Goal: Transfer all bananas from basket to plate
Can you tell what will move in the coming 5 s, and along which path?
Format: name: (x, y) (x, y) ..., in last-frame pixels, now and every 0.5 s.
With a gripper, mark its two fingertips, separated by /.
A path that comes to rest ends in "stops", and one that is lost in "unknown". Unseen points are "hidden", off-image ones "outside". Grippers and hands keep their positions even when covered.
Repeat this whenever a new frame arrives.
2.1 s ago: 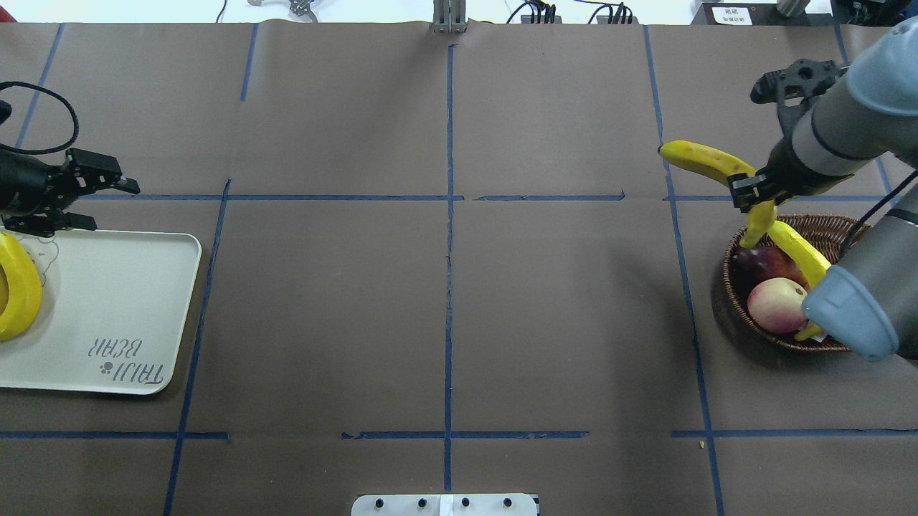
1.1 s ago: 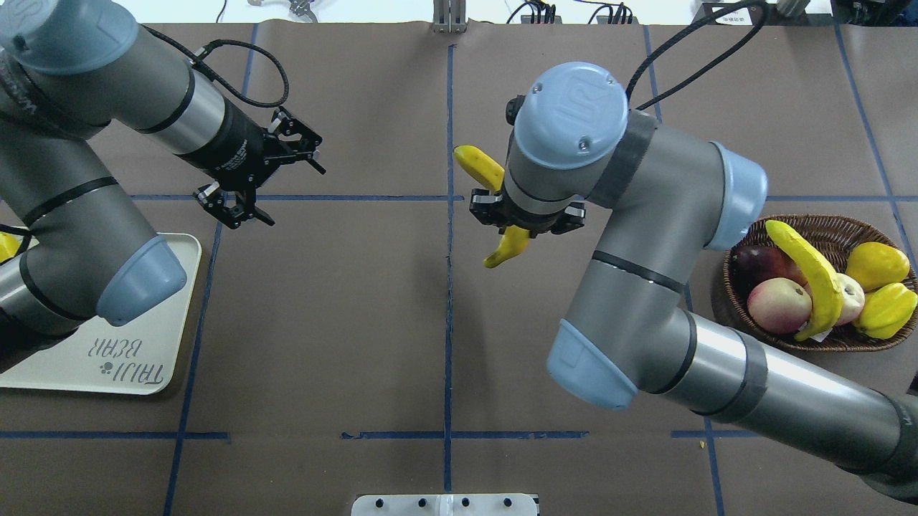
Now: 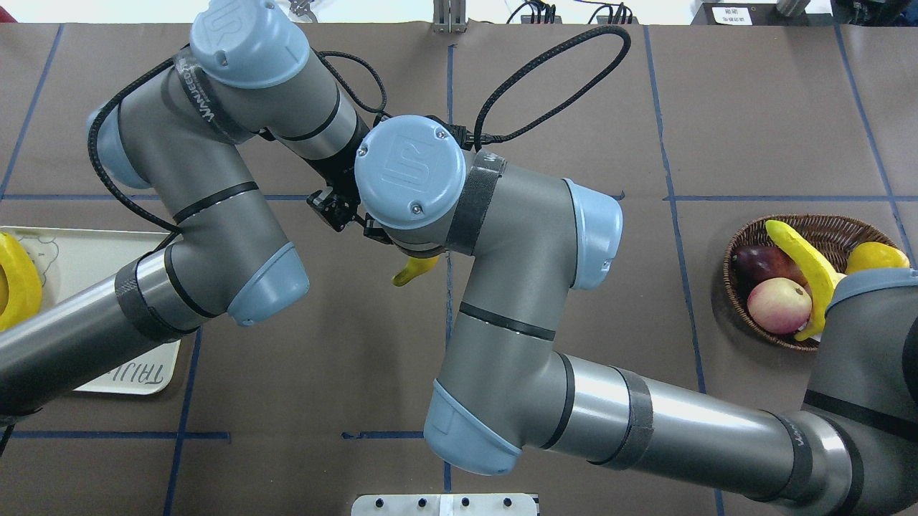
curved yellow banana: (417, 224) (417, 231) (417, 234) (406, 237) (354, 239) (301, 240) (214, 255) (98, 283) (71, 287) stops
robot's left gripper: (365, 225)/(405, 177) (367, 227)/(405, 182) (376, 219)/(397, 195) (379, 215)/(394, 197) (352, 220)/(366, 204) (288, 213)/(303, 198) (162, 229)/(182, 219) (65, 252)/(86, 246) (23, 248)/(53, 239) outside/(41, 206) outside/(46, 194)
robot's right gripper: (411, 244)/(440, 245) (414, 249)/(442, 245) (415, 254)/(443, 248) (415, 255)/(449, 248) (428, 258)/(495, 247) (486, 232)/(554, 221) (586, 204)/(648, 184) (683, 198)/(739, 171) (713, 203)/(768, 176) (729, 215)/(785, 188) (789, 260)/(841, 234)

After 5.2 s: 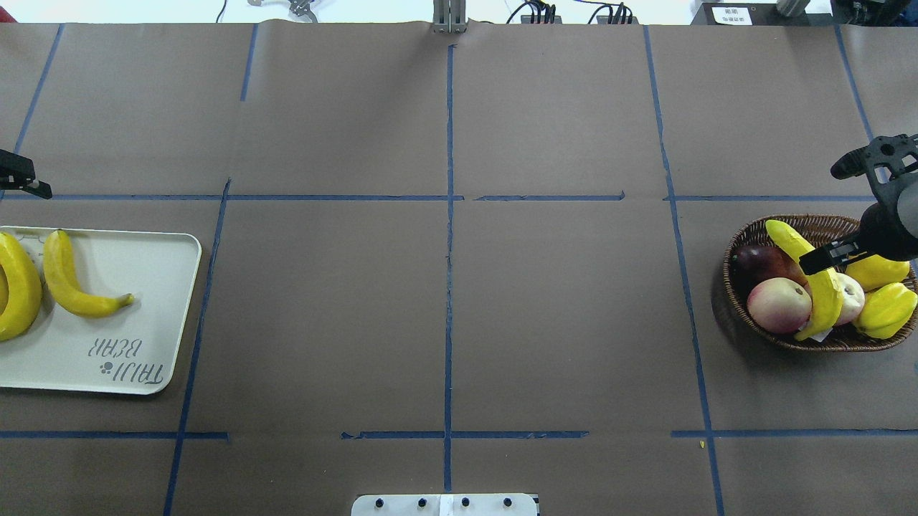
long bright yellow banana: (813, 275) (813, 275) (813, 275) (814, 274) (818, 268) (756, 245) (659, 231) (562, 237) (466, 240) (427, 248) (421, 247)
robot's left gripper: outside/(47, 194) outside/(48, 194) outside/(47, 194) outside/(47, 194) outside/(47, 195) (6, 213)/(58, 190) (97, 193)/(142, 166) (237, 198)/(279, 157) (342, 223)/(385, 179) (395, 234)/(435, 186) (412, 227)/(437, 194)
robot's right gripper: (800, 267)/(851, 247) (804, 271)/(844, 263) (805, 278)/(838, 273) (803, 285)/(828, 281) (807, 280)/(829, 277) (770, 252)/(793, 247) (652, 238)/(673, 236) (534, 250)/(555, 245) (457, 252)/(480, 247) (418, 259)/(443, 255) (412, 264)/(438, 260)

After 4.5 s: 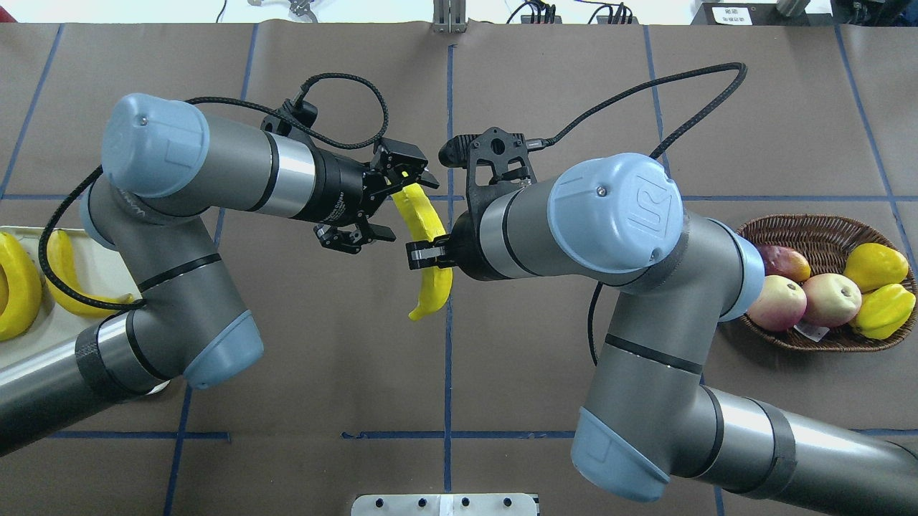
long bright yellow banana: (427, 248) (421, 247) (415, 246) (366, 242) (265, 244) (171, 275) (160, 297) (172, 294) stops
robot's left gripper: (394, 233)/(434, 186) (410, 228)/(438, 192) (413, 216)/(428, 198) (371, 216)/(384, 199) (245, 211)/(257, 195) (136, 254)/(152, 244) (88, 263)/(122, 250) outside/(28, 222) outside outside outside
robot's right gripper: (419, 259)/(444, 254) (412, 264)/(438, 260) (411, 267)/(443, 262) (424, 246)/(489, 240) (512, 210)/(574, 209) (616, 208)/(674, 193) (705, 200)/(759, 176) (801, 190)/(853, 159) outside outside outside

